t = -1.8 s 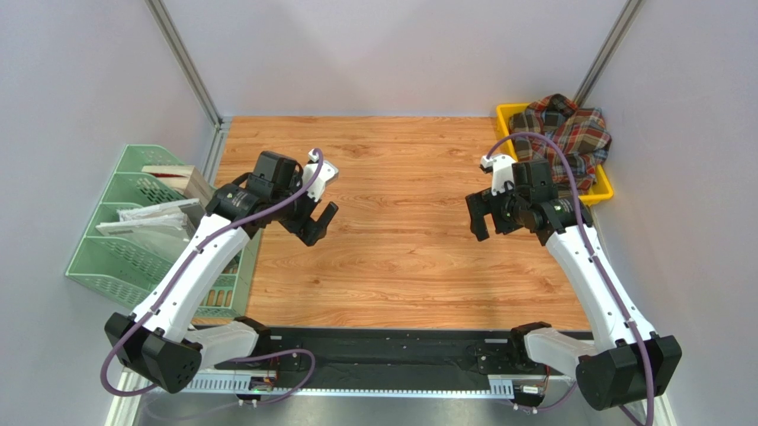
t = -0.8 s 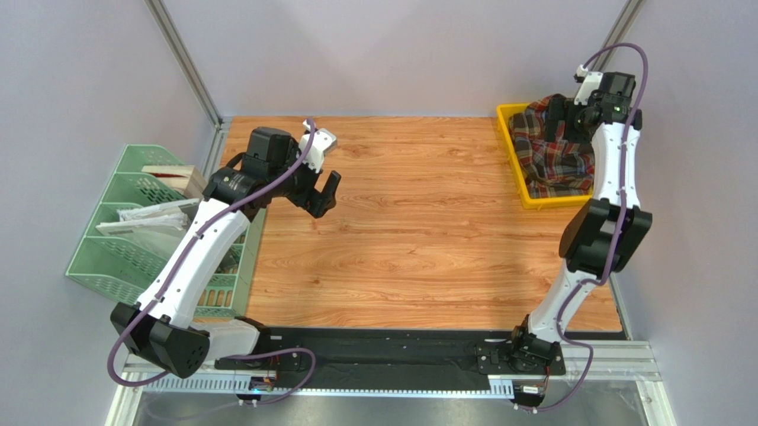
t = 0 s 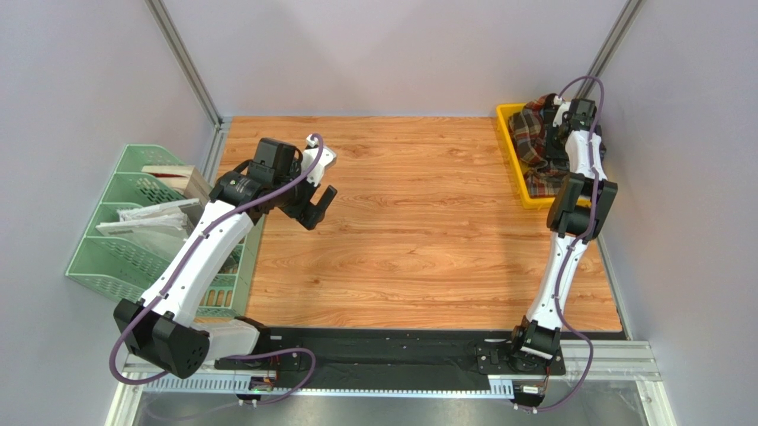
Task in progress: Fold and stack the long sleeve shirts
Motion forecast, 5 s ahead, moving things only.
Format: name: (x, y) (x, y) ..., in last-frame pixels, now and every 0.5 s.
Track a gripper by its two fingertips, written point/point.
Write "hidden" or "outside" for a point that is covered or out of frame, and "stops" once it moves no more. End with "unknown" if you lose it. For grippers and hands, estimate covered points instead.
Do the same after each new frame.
plaid long sleeve shirt: (557, 143) (555, 103) (502, 106) (454, 158) (438, 206) (423, 215) (404, 222) (404, 222) (404, 222) (381, 193) (357, 171)
robot's left gripper: (297, 197)/(323, 217) (291, 195)/(317, 214) (278, 188)/(307, 203) (284, 192)/(312, 207) (306, 208)/(327, 225) (304, 214)/(324, 229) (299, 190)/(320, 199) (320, 165)/(343, 174) (342, 180)/(347, 182) (343, 80)/(343, 80) (292, 14)/(292, 14)
robot's right gripper: (548, 158)/(550, 158) (575, 85)/(575, 85) outside (493, 28)/(506, 26) (466, 201)/(494, 191) (427, 246)/(442, 240) (395, 227)/(409, 214) (445, 208)/(466, 203) (459, 214)/(483, 209) (462, 194)/(489, 184) (450, 179)/(475, 153)

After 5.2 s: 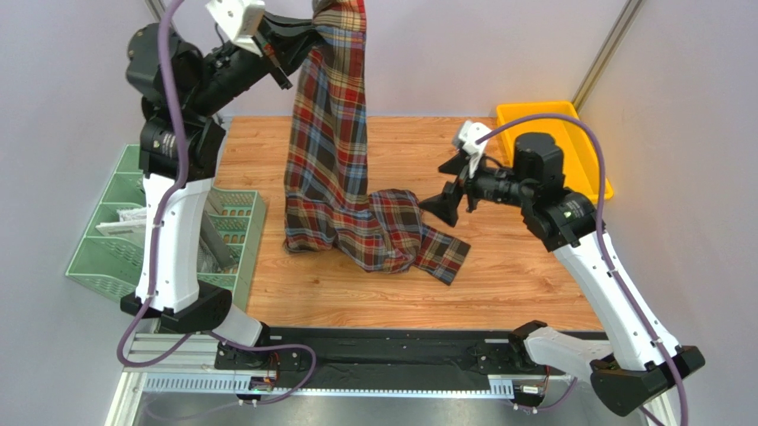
plaid long sleeve shirt: (351, 170) (353, 175) (365, 192) (378, 206) (404, 209) (410, 198) (375, 171) (413, 206) (432, 239) (419, 245) (386, 249)
robot's left gripper: (325, 23)/(325, 23) (334, 40)/(334, 40) (356, 69)/(356, 69) (354, 90)/(366, 109) (325, 200)/(340, 221) (352, 222)/(353, 229) (323, 182)/(323, 182) (404, 235)/(404, 235) (381, 189)/(389, 205) (375, 228)/(375, 228) (343, 262)/(343, 262)
robot's right gripper: (420, 204)/(438, 171) (381, 173)/(401, 139) (348, 174)/(366, 134) (379, 137)/(379, 137) (462, 152)/(462, 152) (466, 137)/(466, 137) outside (487, 78)/(487, 78) (537, 160)/(537, 160) (531, 155)/(531, 155) (456, 140)/(477, 143)

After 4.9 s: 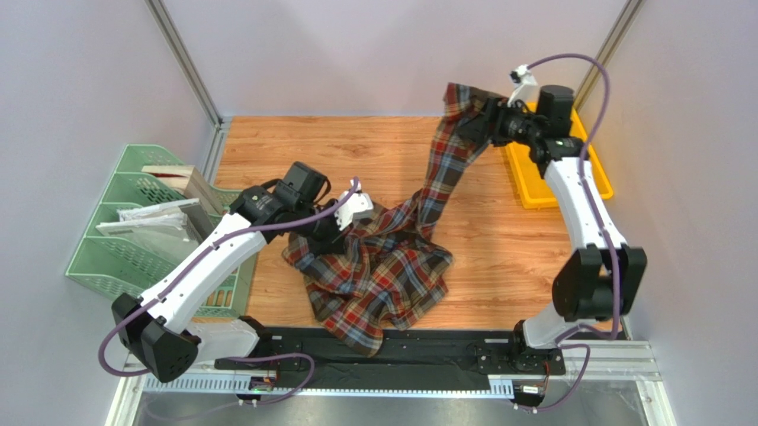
plaid long sleeve shirt: (388, 247) (372, 259) (368, 262) (368, 262) (372, 262) (374, 263) stops
robot's left gripper: (344, 251)/(344, 251) (332, 267)/(332, 267) (322, 258)/(322, 258) (317, 256)/(317, 256) (317, 254)/(322, 257) (375, 156)/(392, 163) (398, 168)/(412, 168) (404, 172)/(417, 169) (419, 170)/(419, 170) (382, 101)/(382, 101) (376, 117)/(376, 117)
robot's right gripper: (460, 129)/(477, 129) (455, 195)/(474, 196) (388, 206)/(408, 200) (399, 206)/(407, 202) (449, 197)/(449, 197) (450, 224)/(450, 224) (449, 230)/(449, 230) (449, 229)/(449, 229) (452, 228)/(452, 228) (452, 190)/(464, 186) (433, 187)/(447, 176)

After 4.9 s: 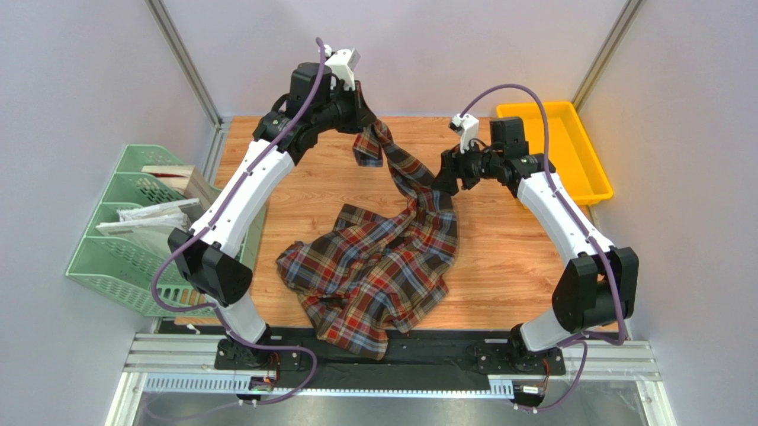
plaid long sleeve shirt: (378, 258) (378, 258) (378, 259) (382, 263) (388, 267) (388, 267) (387, 264) (385, 229) (394, 163) (440, 161) (504, 210)
robot's left gripper: (377, 117)/(377, 117) (376, 113)/(376, 113) (374, 117)/(374, 117) (387, 273)/(384, 291) (353, 273)/(354, 284) (352, 275)/(354, 283) (325, 248)/(325, 248) (276, 158)/(276, 158) (248, 102)/(248, 102) (190, 95)/(190, 95) (165, 86)/(165, 86)
robot's right gripper: (432, 186)/(446, 176) (434, 197)/(443, 185) (430, 194)/(434, 190) (446, 179)/(446, 179) (450, 173)/(450, 173) (452, 174)/(452, 174) (457, 173)/(457, 173) (484, 124)/(484, 124) (527, 56)/(527, 56) (649, 53)/(649, 53) (644, 47)/(644, 47)

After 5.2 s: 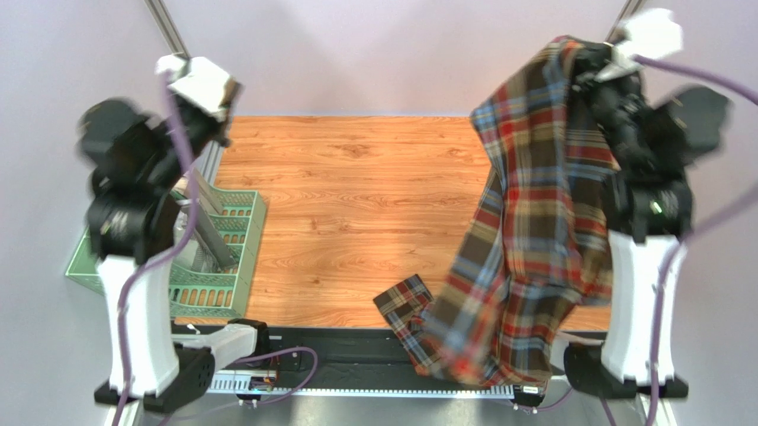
plaid long sleeve shirt: (526, 231) (475, 263) (476, 262) (477, 260) (477, 260) (479, 260) (480, 259) (456, 266) stops
robot's left gripper: (242, 84)/(242, 84) (375, 232)/(383, 248) (448, 267)/(456, 271) (470, 277)/(476, 277) (480, 274)/(486, 274) (477, 280)/(485, 279) (478, 264)/(478, 264) (365, 239)/(365, 239) (347, 238)/(356, 244) (357, 256)/(366, 257) (364, 256)/(371, 255)
robot's right gripper: (564, 40)/(564, 40) (519, 139)/(519, 139) (523, 129)/(523, 129) (527, 123)/(527, 123) (526, 126)/(526, 126) (534, 125)/(534, 125) (537, 125)/(537, 125) (509, 164)/(509, 164) (495, 180)/(495, 180) (499, 169)/(499, 169) (500, 165)/(500, 165)

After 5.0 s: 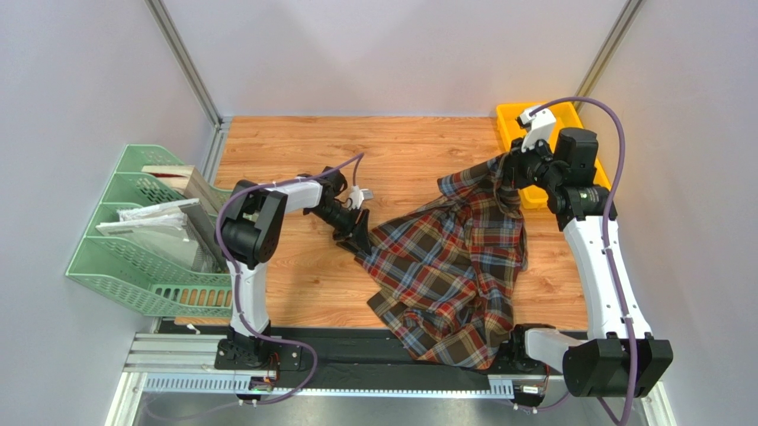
plaid long sleeve shirt: (451, 265) (451, 264) (452, 262) (454, 260) (448, 245) (417, 182) (434, 197) (411, 232) (404, 251) stops
robot's left gripper: (363, 255)/(371, 254) (376, 221)/(384, 225) (386, 236)/(391, 240) (378, 238)/(384, 241) (366, 241)/(366, 241) (290, 78)/(290, 78) (155, 155)/(155, 155) (266, 95)/(266, 95) (296, 116)/(316, 132) (306, 193)/(320, 207) (296, 250)/(304, 259)
robot's right gripper: (500, 165)/(500, 165) (500, 161)/(500, 161) (504, 152)/(504, 152) (507, 146)/(507, 146) (514, 141)/(514, 141) (543, 49)/(543, 49) (715, 188)/(715, 188) (555, 43)/(555, 43) (464, 103)/(492, 87) (488, 184)/(506, 174) (485, 244)/(500, 237)

